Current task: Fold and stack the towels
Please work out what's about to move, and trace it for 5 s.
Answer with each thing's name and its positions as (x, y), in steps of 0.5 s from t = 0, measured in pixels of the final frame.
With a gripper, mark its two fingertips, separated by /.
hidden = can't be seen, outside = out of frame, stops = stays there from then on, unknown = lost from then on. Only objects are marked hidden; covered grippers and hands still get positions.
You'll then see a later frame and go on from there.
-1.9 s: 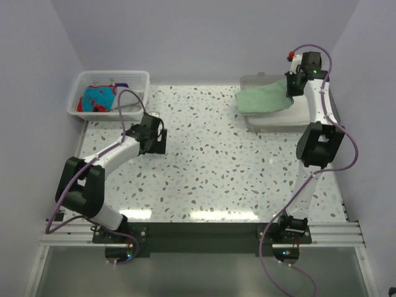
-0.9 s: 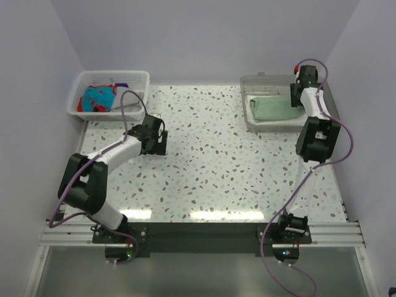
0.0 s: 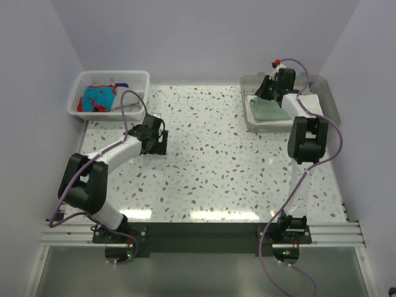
red and blue tiger towel: (97, 99) (97, 99) (97, 99) (97, 99) (96, 96) (94, 90) (92, 83) (112, 91) (126, 97) stops
grey towel: (125, 99) (125, 99) (125, 99) (125, 99) (123, 97) (120, 95) (118, 93) (121, 96) hidden hidden hidden
robot's left gripper: (140, 149)/(160, 151) (140, 148)/(161, 150) (141, 137)/(162, 138) (111, 99)/(131, 92) (93, 108)/(108, 99) (101, 103)/(101, 103) (81, 69)/(81, 69) (114, 87)/(124, 84) (109, 88)/(124, 83) (123, 93)/(123, 93) (113, 91)/(125, 85)
robot's right gripper: (256, 94)/(257, 94) (245, 98)/(250, 100) (254, 84)/(266, 88) (233, 134)/(251, 134) (229, 149)/(246, 148) (227, 153)/(244, 152) (226, 152)/(243, 152) (226, 156)/(242, 155) stops

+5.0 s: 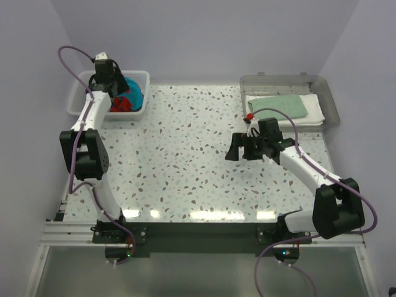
red and blue tiger towel: (126, 96) (152, 102) (179, 109) (232, 180) (237, 188) (237, 188) (237, 188) (234, 188) (231, 187) stops
robot's left gripper: (114, 92)/(125, 87) (126, 99)/(126, 99) (170, 64)/(170, 64) (189, 185)/(193, 187) (196, 176)/(208, 180) (215, 161)/(227, 165) (212, 162)/(220, 164) (195, 169)/(200, 170) (181, 168)/(187, 169) (181, 166)/(193, 167) (183, 168)/(194, 169)
robot's right gripper: (226, 158)/(242, 157) (226, 158)/(242, 156) (234, 148)/(252, 145) (238, 151)/(257, 148) (244, 167)/(258, 166) (239, 166)/(253, 167) (240, 164)/(256, 165) (238, 154)/(253, 153) (235, 151)/(246, 148) (235, 155)/(242, 153) (237, 154)/(237, 154)

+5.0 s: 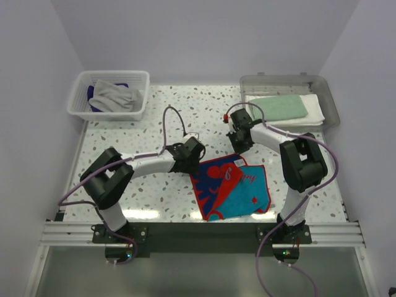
red and blue tiger towel: (231, 187) (224, 157) (218, 127) (211, 97) (210, 121) (208, 143) (204, 144) (204, 147) (204, 156) (204, 162) (204, 163)
robot's left gripper: (183, 168)/(194, 169) (188, 165)/(194, 166) (187, 157)/(187, 157) (176, 77)/(177, 77) (165, 84)/(165, 85) (172, 80)/(172, 80) (176, 92)/(177, 92) (176, 104)/(176, 104) (175, 133)/(175, 133) (178, 151)/(178, 151) (176, 156)/(176, 156)
robot's right gripper: (237, 154)/(237, 154) (237, 154)/(237, 154) (234, 151)/(234, 151) (239, 86)/(239, 86) (256, 92)/(256, 92) (247, 81)/(247, 81) (228, 92)/(228, 92) (229, 104)/(229, 104) (232, 131)/(232, 131) (236, 148)/(236, 148) (236, 154)/(236, 154)

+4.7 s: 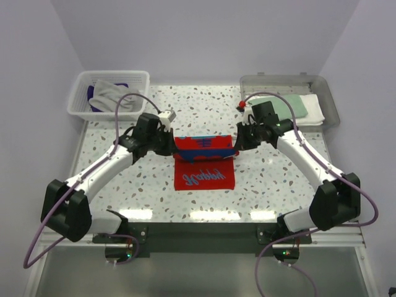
red and blue tiger towel: (204, 163) (204, 163) (204, 164) (206, 165) (207, 166) (207, 166) (206, 164) (205, 162) (204, 158) (203, 154) (202, 152)
robot's left gripper: (177, 151)/(177, 151) (176, 166)/(176, 166) (177, 178)/(177, 178) (169, 183)/(175, 183) (168, 176)/(179, 176) (168, 192)/(178, 192) (179, 169)/(185, 168) (180, 151)/(185, 150) (172, 145)/(184, 143) (164, 176)/(177, 174) (164, 180)/(176, 177)
robot's right gripper: (236, 148)/(236, 148) (235, 165)/(235, 164) (233, 177)/(234, 177) (235, 180)/(240, 180) (234, 173)/(241, 172) (238, 184)/(246, 184) (234, 168)/(240, 169) (223, 152)/(227, 153) (219, 141)/(227, 142) (233, 167)/(240, 168) (232, 170)/(237, 171)

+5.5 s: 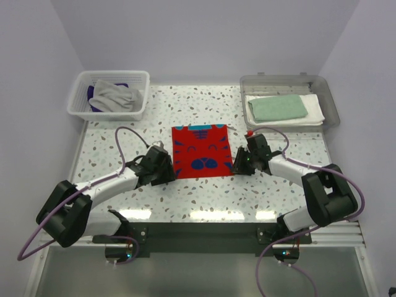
red and blue tiger towel: (202, 152) (202, 152) (202, 152) (202, 152) (202, 152) (203, 151) (203, 150) (203, 142) (203, 134) (203, 137) (202, 140)
robot's left gripper: (164, 180)/(176, 178) (166, 181)/(175, 178) (173, 178)/(178, 177) (176, 178)/(177, 178) (175, 177)/(178, 176) (176, 173)/(176, 173) (175, 132)/(176, 132) (176, 94)/(176, 94) (178, 92)/(178, 92) (173, 76)/(173, 76) (175, 106)/(175, 106)
robot's right gripper: (230, 171)/(234, 173) (231, 174)/(231, 174) (231, 174)/(231, 174) (232, 174)/(232, 174) (232, 174)/(232, 174) (234, 172)/(234, 172) (228, 132)/(228, 132) (228, 91)/(228, 91) (226, 92)/(226, 92) (224, 75)/(224, 75) (226, 105)/(226, 105)

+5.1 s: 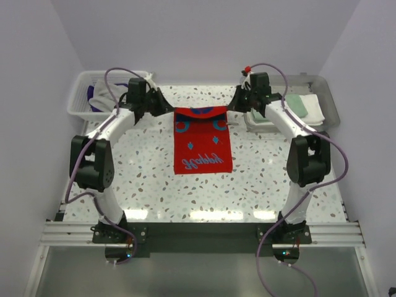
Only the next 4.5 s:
red and blue tiger towel: (202, 140) (203, 147) (202, 152) (202, 153) (202, 155) (202, 156) (200, 157) (198, 158) stops
robot's left gripper: (174, 110)/(174, 109) (176, 147)/(177, 147) (173, 173)/(174, 173) (174, 164)/(174, 164) (171, 174)/(171, 173) (172, 176)/(172, 176) (169, 175)/(169, 175) (155, 175)/(166, 174) (172, 165)/(178, 165) (172, 182)/(176, 181)
robot's right gripper: (228, 108)/(228, 108) (233, 141)/(233, 141) (233, 168)/(233, 168) (233, 163)/(233, 163) (232, 175)/(232, 175) (230, 179)/(233, 179) (231, 175)/(238, 176) (225, 157)/(232, 157) (220, 155)/(225, 156) (221, 158)/(225, 158)

